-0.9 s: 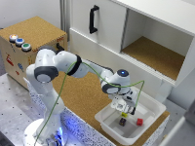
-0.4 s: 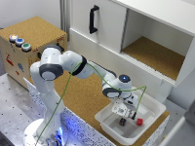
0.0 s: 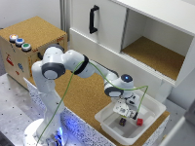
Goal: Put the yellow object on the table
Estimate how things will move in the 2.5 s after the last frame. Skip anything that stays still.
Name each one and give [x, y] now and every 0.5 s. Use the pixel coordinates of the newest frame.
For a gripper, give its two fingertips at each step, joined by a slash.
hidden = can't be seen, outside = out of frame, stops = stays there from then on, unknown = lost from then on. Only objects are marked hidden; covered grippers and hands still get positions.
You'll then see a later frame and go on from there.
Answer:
yellow cube: [124, 115] [125, 113] [123, 92] [107, 81] [99, 80] [96, 83]
gripper: [129, 111]/[122, 108] [130, 110]/[126, 108] [126, 91]/[122, 89] [109, 80]/[106, 78] [101, 79]/[98, 77] [99, 82]/[96, 80]

